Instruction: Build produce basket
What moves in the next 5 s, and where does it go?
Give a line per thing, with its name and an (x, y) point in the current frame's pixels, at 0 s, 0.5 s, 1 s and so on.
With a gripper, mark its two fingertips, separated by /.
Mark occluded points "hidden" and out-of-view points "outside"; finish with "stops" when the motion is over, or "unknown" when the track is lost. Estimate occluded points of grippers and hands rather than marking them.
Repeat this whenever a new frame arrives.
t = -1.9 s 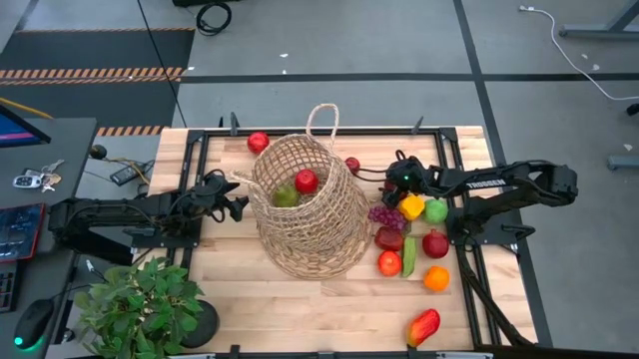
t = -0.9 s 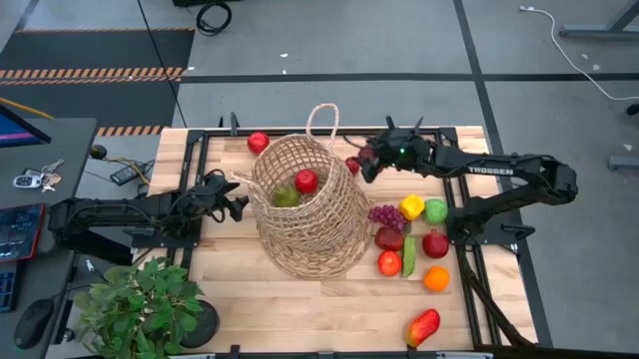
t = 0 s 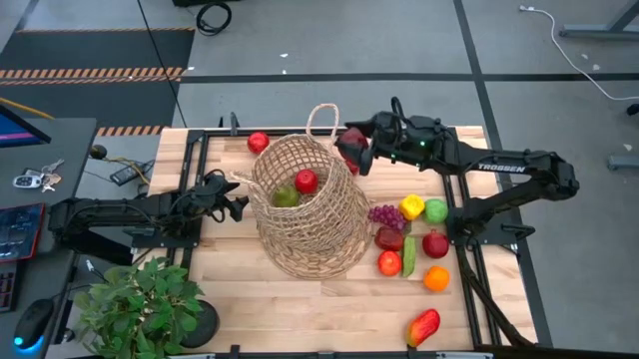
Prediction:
dark red apple: (352, 143) (338, 155) (323, 167) (321, 155) (313, 144) (292, 151) (288, 160) hidden hidden hidden hidden
robot's right gripper: (334, 144)/(344, 125) (320, 167)/(329, 141) (307, 176)/(305, 167) (300, 173)/(310, 157) (293, 151)/(305, 125) (275, 157)/(282, 131) (280, 186)/(273, 164) (292, 193)/(285, 168) (286, 180)/(281, 154) (300, 132)/(310, 105) (342, 144)/(358, 119)

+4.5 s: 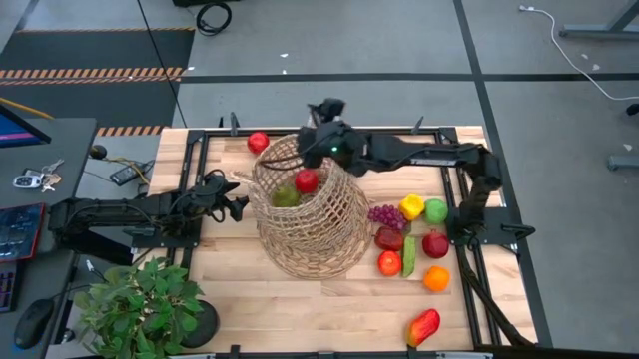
small red apple: hidden hidden (351, 166) (351, 166) (351, 166) (351, 166) (351, 166) (351, 166) (354, 162) (357, 157) (359, 154)
robot's right gripper: (300, 132)/(310, 105) (342, 144)/(358, 119) (360, 157)/(377, 135) (358, 173)/(370, 150) (358, 174)/(367, 150) (359, 170)/(366, 149) (354, 164)/(364, 145) (345, 167)/(354, 148) (346, 171)/(354, 153) (347, 168)/(353, 154) (356, 152)/(365, 139)

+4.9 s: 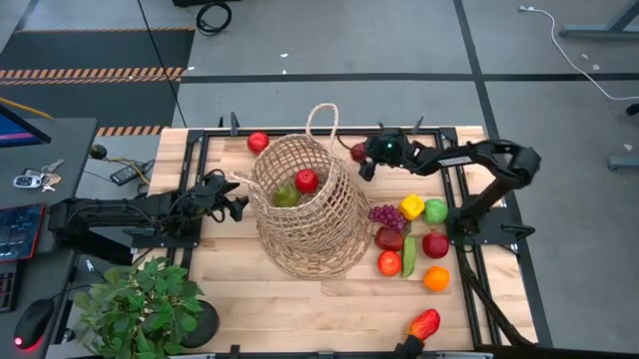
small red apple: (359, 153) (359, 161) (355, 173) (350, 176) (349, 173) (350, 169) (348, 173) (345, 183) (344, 185) (339, 179) (318, 178)
robot's right gripper: (354, 157)/(362, 143) (359, 160)/(365, 142) (352, 183)/(355, 161) (343, 186)/(348, 165) (346, 183)/(348, 167) (348, 176)/(349, 163) (343, 180)/(351, 163) (343, 191)/(341, 187) (345, 188)/(342, 184) (341, 185)/(341, 171) (312, 186)/(316, 170)

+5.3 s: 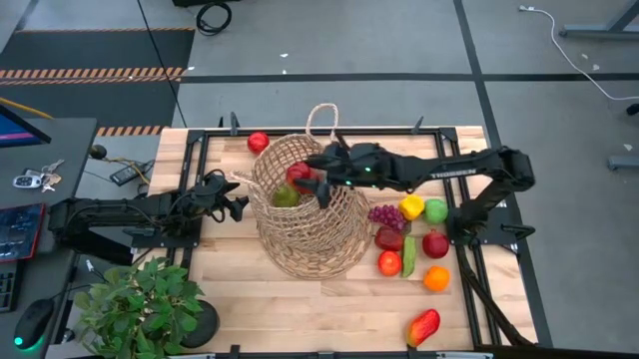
small red apple: (299, 176) (290, 171) (285, 177) (286, 185) (282, 183) (283, 176) (286, 174) (290, 176) stops
robot's right gripper: (293, 181)/(299, 164) (282, 177)/(289, 159) (279, 186)/(284, 168) (283, 196)/(286, 178) (278, 193)/(281, 175) (277, 176)/(282, 158) (277, 179)/(283, 156) (278, 171)/(285, 146) (302, 174)/(310, 148) (322, 182)/(331, 155) (341, 194)/(351, 168)

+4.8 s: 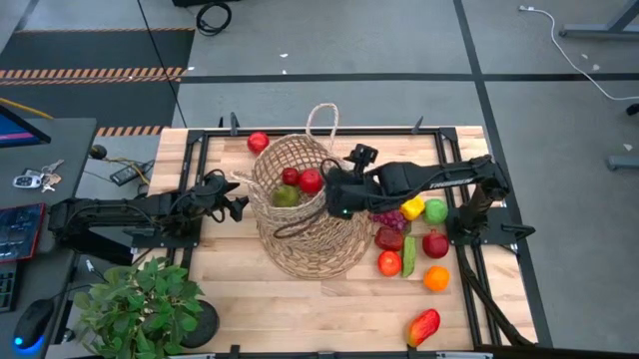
robot's right gripper: (334, 187)/(344, 160) (356, 195)/(368, 171) (370, 193)/(384, 171) (369, 203)/(382, 182) (368, 208)/(380, 187) (369, 231)/(376, 210) (373, 250)/(376, 229) (386, 276)/(386, 252) stops

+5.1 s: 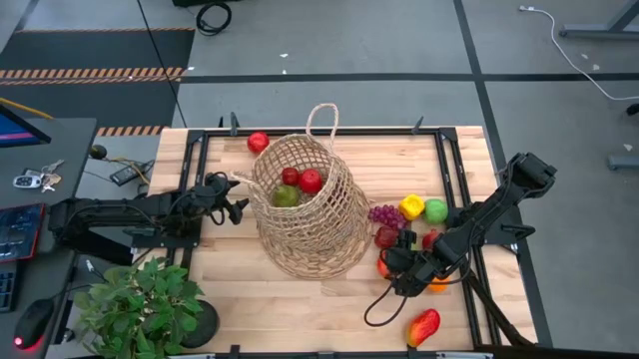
orange-red apple: (389, 263) (388, 264) (388, 263) (378, 249) (367, 233) (357, 189) (352, 175) (351, 158) (351, 157) (348, 189) (351, 185)
robot's right gripper: (386, 277)/(388, 251) (384, 276)/(386, 249) (384, 274)/(385, 250) (380, 277)/(379, 254) (364, 245)/(364, 219) (351, 203)/(360, 179) (345, 189)/(358, 161) (343, 169)/(360, 143) (344, 166)/(360, 143) (346, 211)/(348, 182) (352, 196)/(347, 179)

